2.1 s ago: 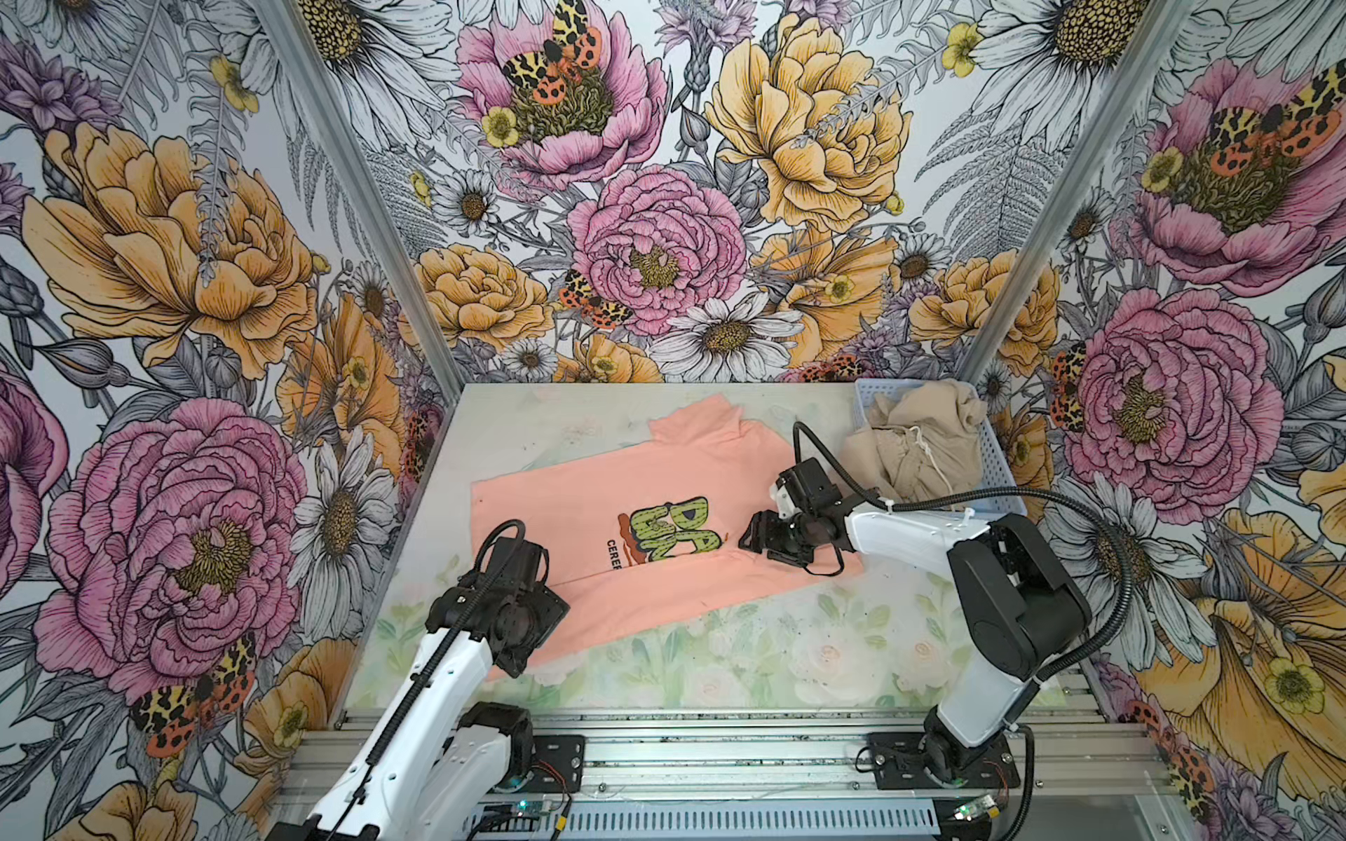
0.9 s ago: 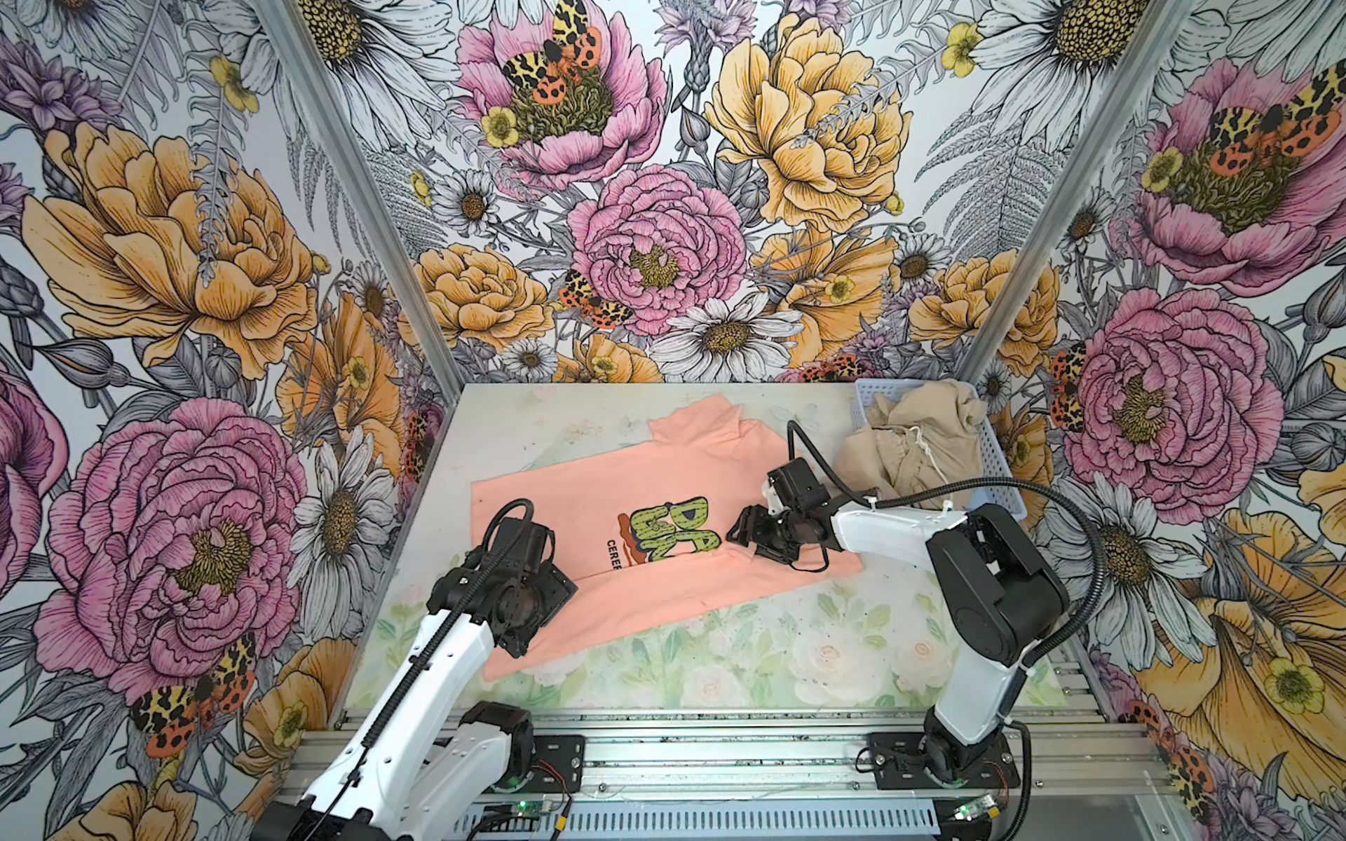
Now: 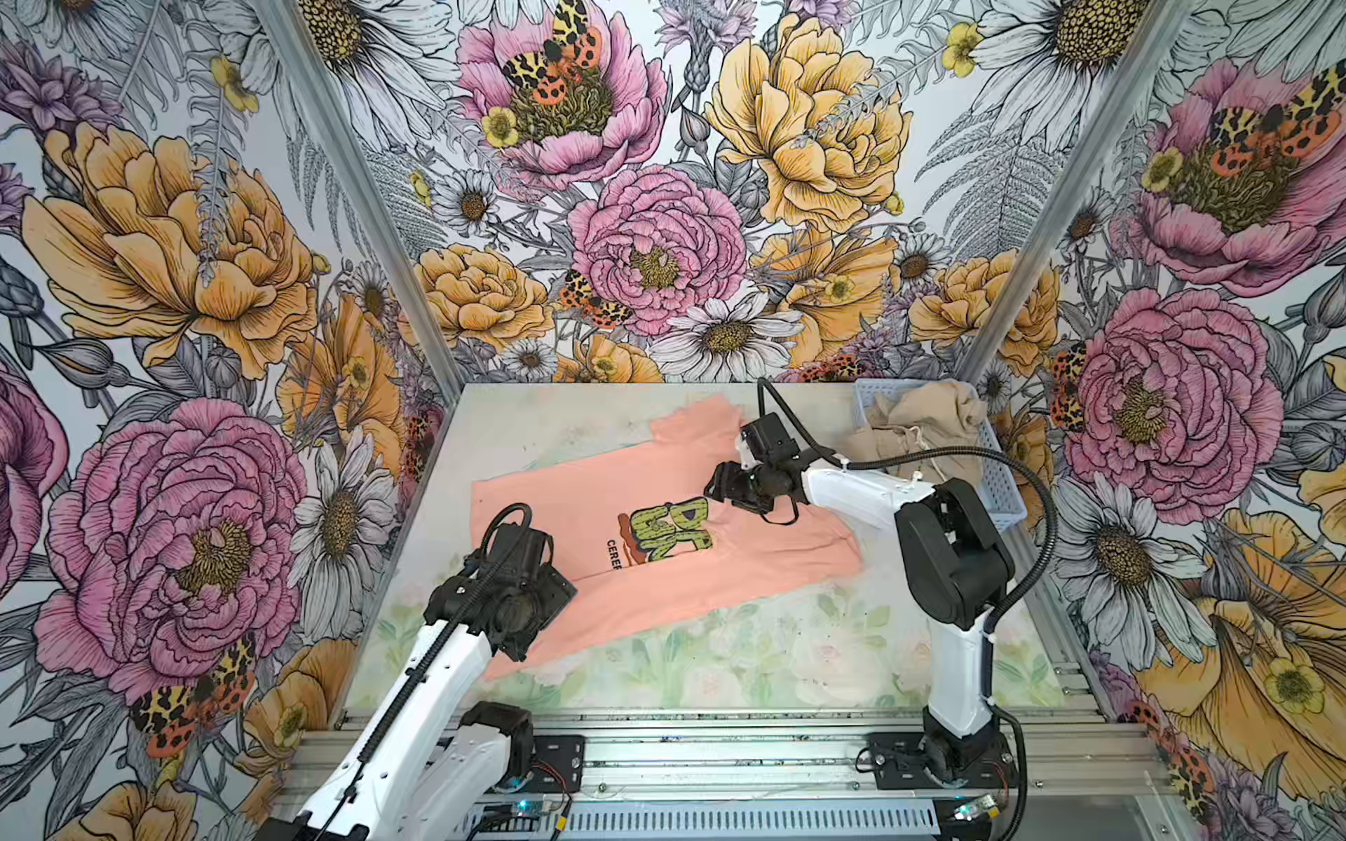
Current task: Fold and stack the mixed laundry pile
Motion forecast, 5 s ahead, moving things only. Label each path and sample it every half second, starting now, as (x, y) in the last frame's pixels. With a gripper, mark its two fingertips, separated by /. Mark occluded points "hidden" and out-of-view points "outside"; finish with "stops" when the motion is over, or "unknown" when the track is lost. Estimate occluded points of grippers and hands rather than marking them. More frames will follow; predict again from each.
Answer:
peach printed t-shirt: (654, 534) (654, 534) (658, 536) (668, 539) (676, 542) (684, 544) (689, 553) (692, 562) stops
left gripper: (519, 601)/(534, 612) (531, 605)/(545, 615) (545, 611)/(557, 620) (544, 594)/(556, 602) (541, 551)/(554, 557) (539, 507)/(552, 512) (537, 525)/(550, 529) (536, 545)/(549, 549) (517, 518)/(533, 516) (505, 507)/(523, 498) (507, 512)/(524, 502)
right gripper: (707, 496)/(713, 486) (763, 522)/(769, 512) (826, 566)/(830, 558) (823, 561)/(827, 552) (793, 512)/(797, 504) (763, 464)/(767, 455) (768, 481)/(772, 472) (777, 505)/(781, 496) (772, 480)/(779, 469) (768, 462)/(777, 449) (773, 453)/(784, 443)

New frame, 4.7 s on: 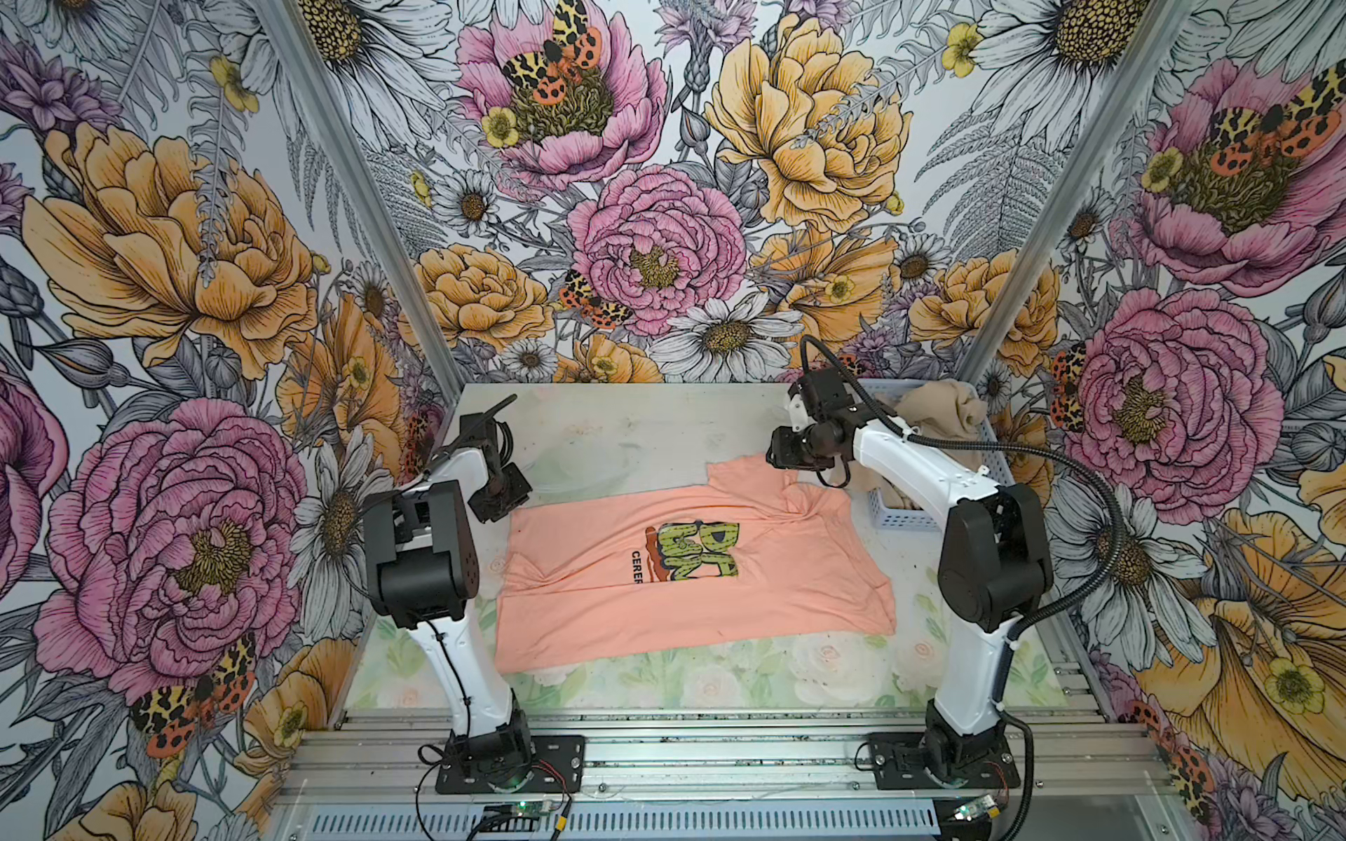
left gripper: (505, 511)/(524, 500) (509, 514)/(524, 503) (512, 508)/(522, 500) (513, 496)/(519, 492) (513, 496)/(519, 492) (513, 477)/(519, 473) (513, 465)/(519, 460) (513, 487)/(519, 482) (511, 529)/(517, 524) (506, 546)/(512, 541) (503, 553)/(509, 549)
right gripper: (768, 463)/(778, 450) (777, 447)/(789, 438) (784, 442)/(796, 436) (787, 449)/(797, 444) (786, 450)/(794, 447) (784, 426)/(791, 424) (786, 406)/(792, 404) (789, 422)/(795, 419) (803, 473)/(807, 469) (823, 509)/(827, 505) (835, 519)/(840, 515)

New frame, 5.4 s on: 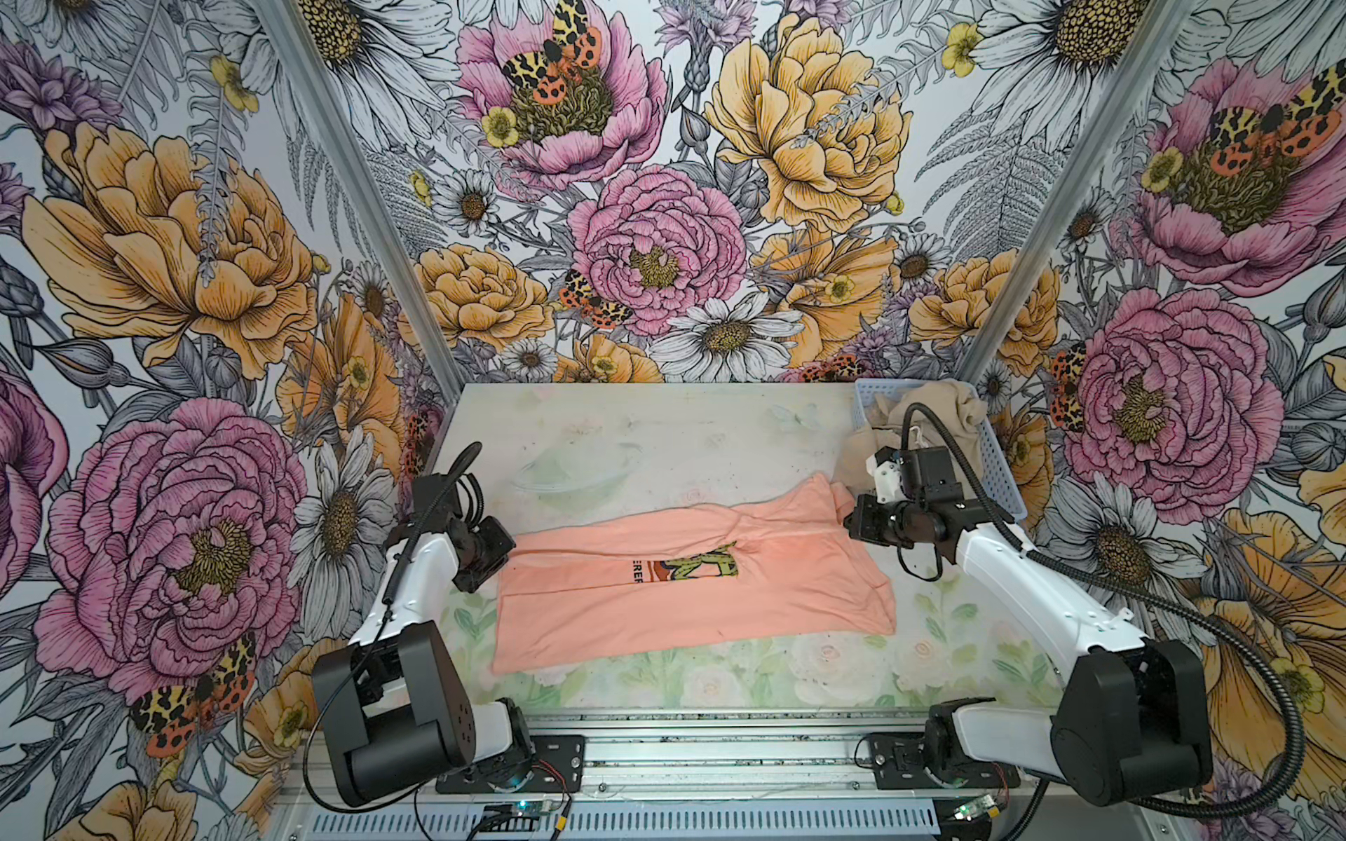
left gripper: (501, 559)/(507, 555) (501, 576)/(510, 569) (507, 579)/(521, 568) (514, 574)/(531, 563) (520, 571)/(536, 561) (526, 568)/(541, 559) (526, 568)/(541, 559) (526, 568)/(541, 559) (544, 556)/(557, 549) (539, 551)/(551, 545) (516, 551)/(535, 540)
right gripper: (845, 528)/(850, 524) (846, 555)/(852, 550) (811, 551)/(819, 541) (776, 547)/(785, 536) (754, 558)/(765, 551) (732, 570)/(744, 566) (735, 581)/(747, 577) (738, 593)/(749, 589) (733, 558)/(744, 552) (747, 552)/(758, 546) (776, 509)/(790, 506)

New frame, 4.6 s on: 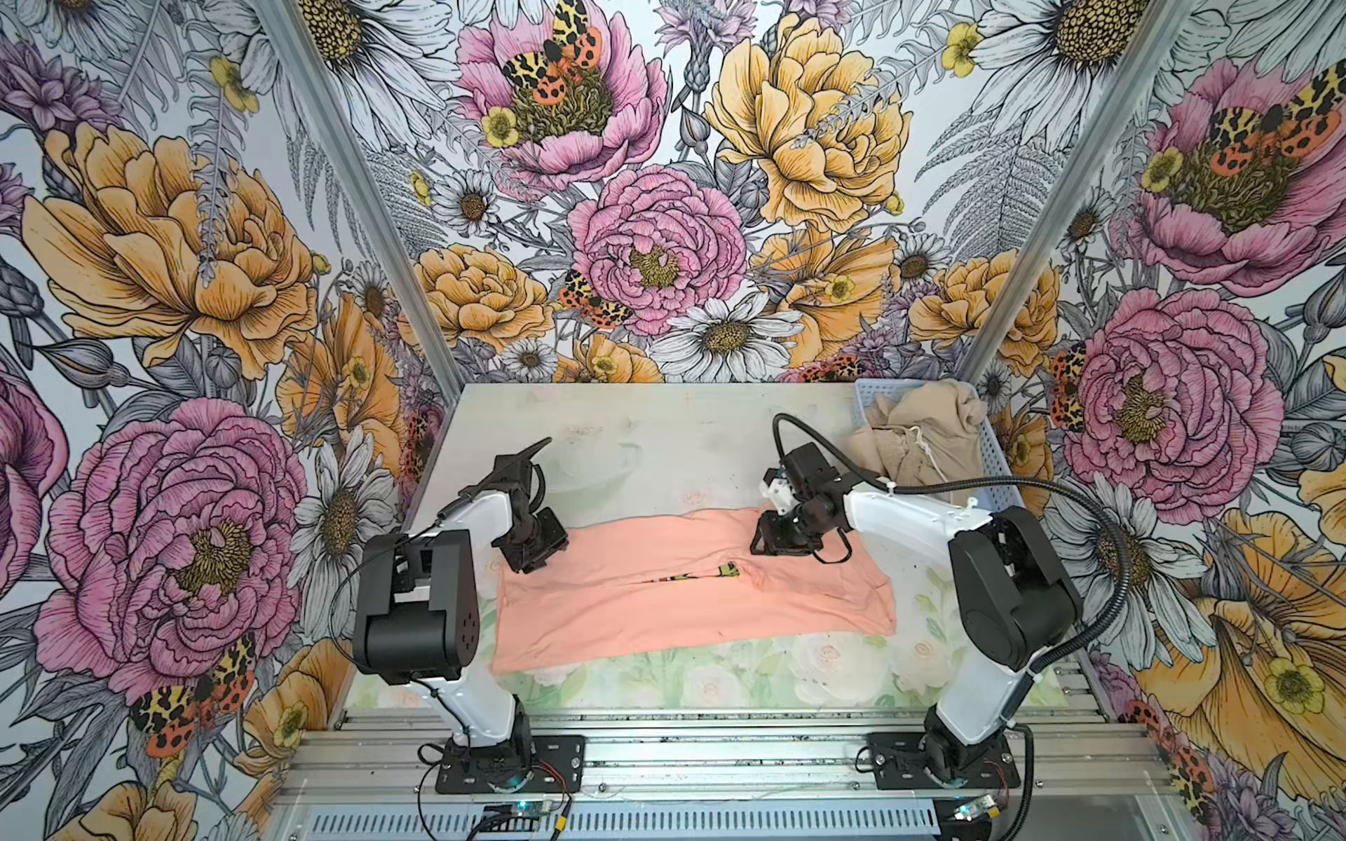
peach printed t-shirt: (692, 582) (692, 582) (692, 582) (688, 580) (681, 578) (674, 576) stops
left gripper: (536, 551)/(549, 545) (511, 551)/(532, 538) (507, 545)/(526, 534) (509, 540)/(517, 536) (503, 540)/(512, 536) (498, 540)/(506, 536) stops
right gripper: (751, 553)/(761, 547) (782, 498)/(797, 496) (780, 498)/(795, 496) (787, 502)/(795, 502) (788, 495)/(796, 495) (789, 487)/(798, 487) (791, 479)/(799, 479) (797, 482)/(806, 482) (804, 484)/(812, 484) (807, 482)/(815, 483) (806, 473)/(814, 475)

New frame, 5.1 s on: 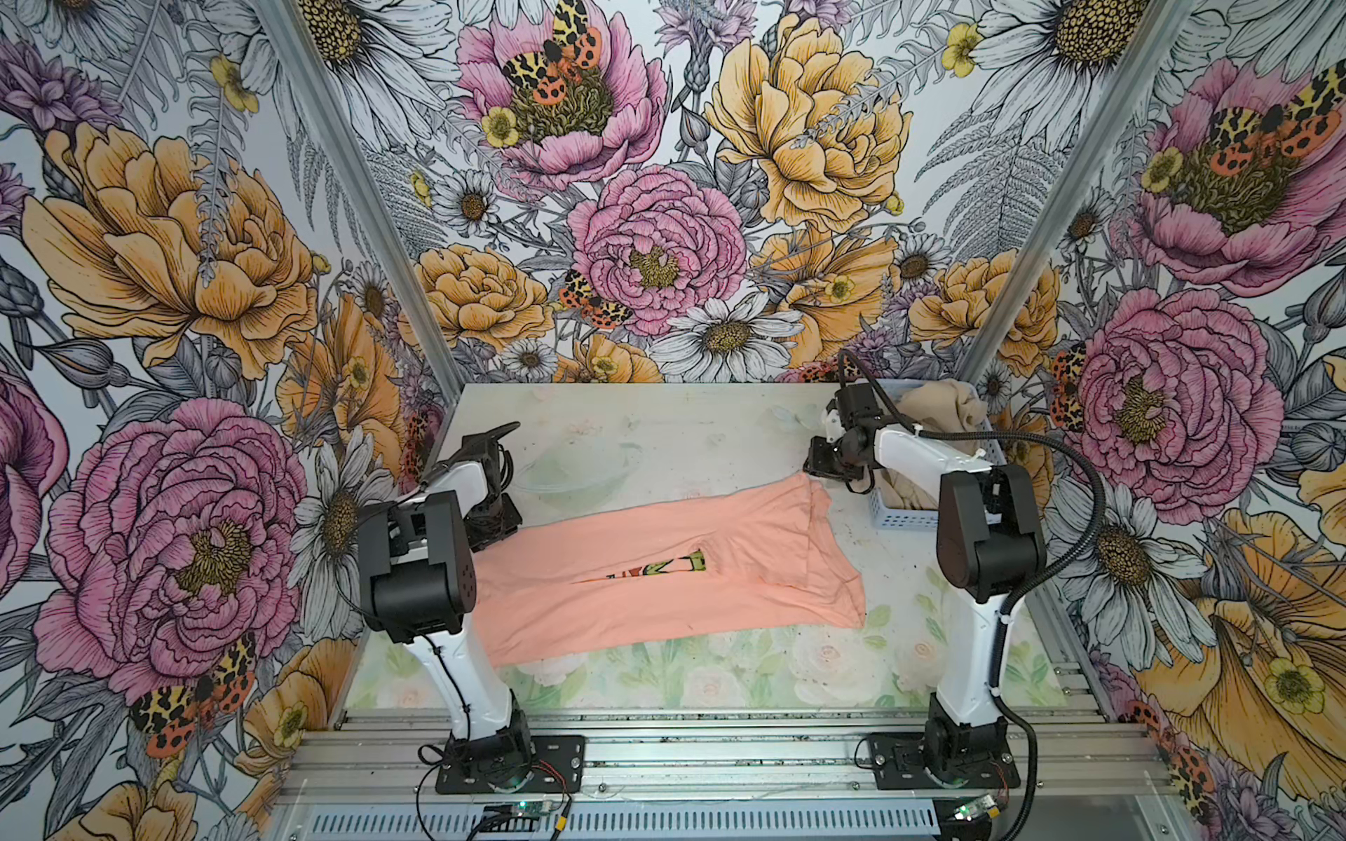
left gripper: (492, 540)/(501, 536) (492, 540)/(501, 536) (492, 540)/(501, 536) (492, 540)/(501, 536) (492, 540)/(501, 536) (490, 540)/(502, 534) (501, 531)/(521, 522) (549, 518)/(569, 510) (562, 519)/(574, 515) (566, 522)/(578, 518) (576, 536)/(589, 532)
right gripper: (805, 471)/(814, 473) (805, 471)/(814, 473) (805, 471)/(814, 473) (810, 472)/(818, 474) (815, 473)/(822, 475) (819, 472)/(828, 475) (803, 495)/(814, 493) (777, 528)/(785, 518) (772, 497)/(779, 489) (752, 462)/(759, 454) (759, 480)/(766, 472)

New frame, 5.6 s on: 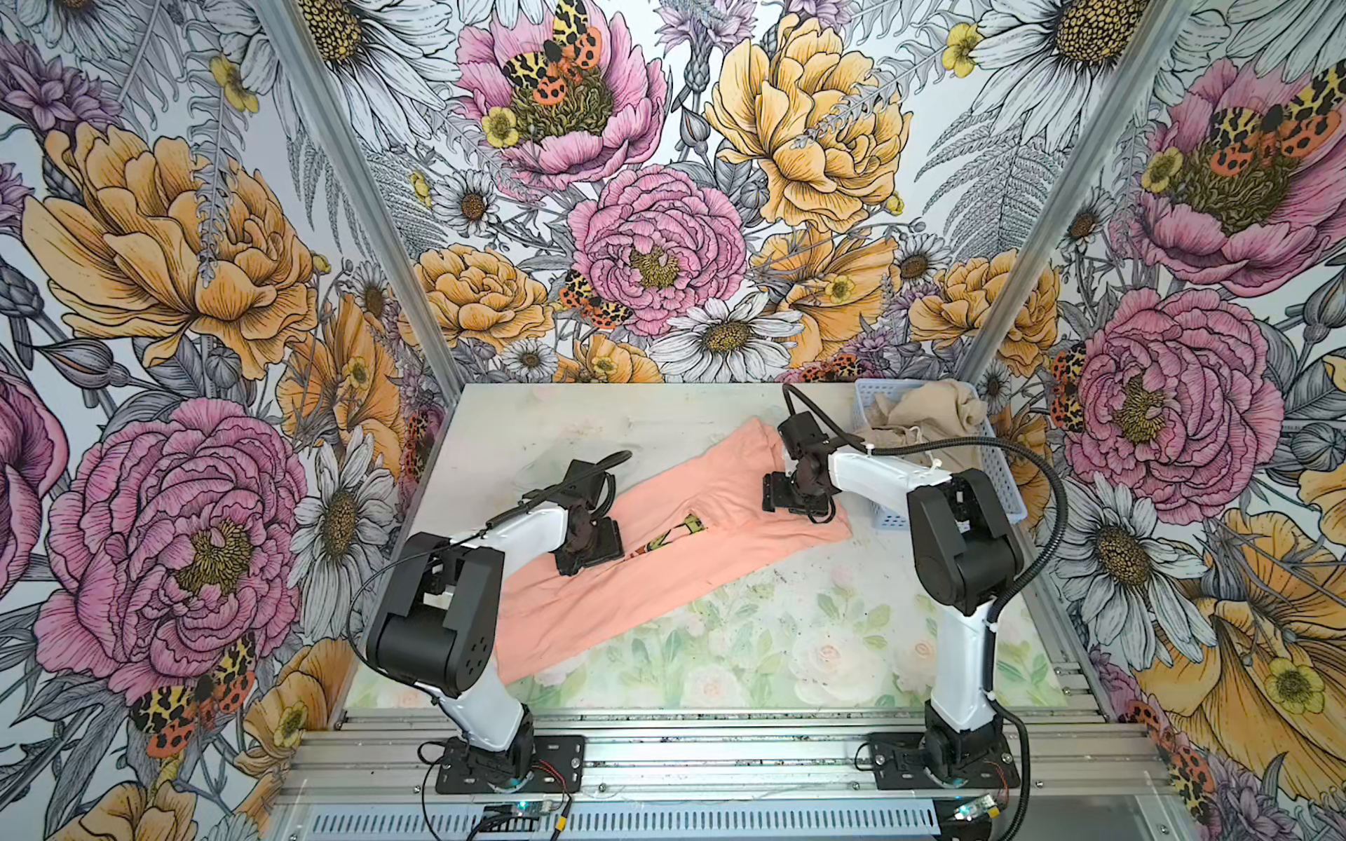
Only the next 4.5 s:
peach printed t-shirt: (658, 545) (656, 542) (650, 538) (654, 538) (668, 540) (688, 540) (710, 538) stops
left gripper: (589, 553)/(602, 549) (572, 555)/(585, 551) (570, 566)/(583, 561) (595, 576)/(608, 572) (639, 584)/(652, 580) (655, 595)/(668, 590) (649, 610)/(663, 604) (631, 639)/(651, 627) (639, 655)/(660, 639) (646, 664)/(665, 650)
right gripper: (768, 502)/(774, 494) (736, 452)/(742, 444) (711, 429)/(717, 420) (728, 420)/(734, 410) (720, 466)/(726, 457) (725, 474)/(732, 464) (742, 464)/(749, 454) (764, 544)/(771, 528) (779, 656)/(788, 638) (780, 683)/(791, 664)

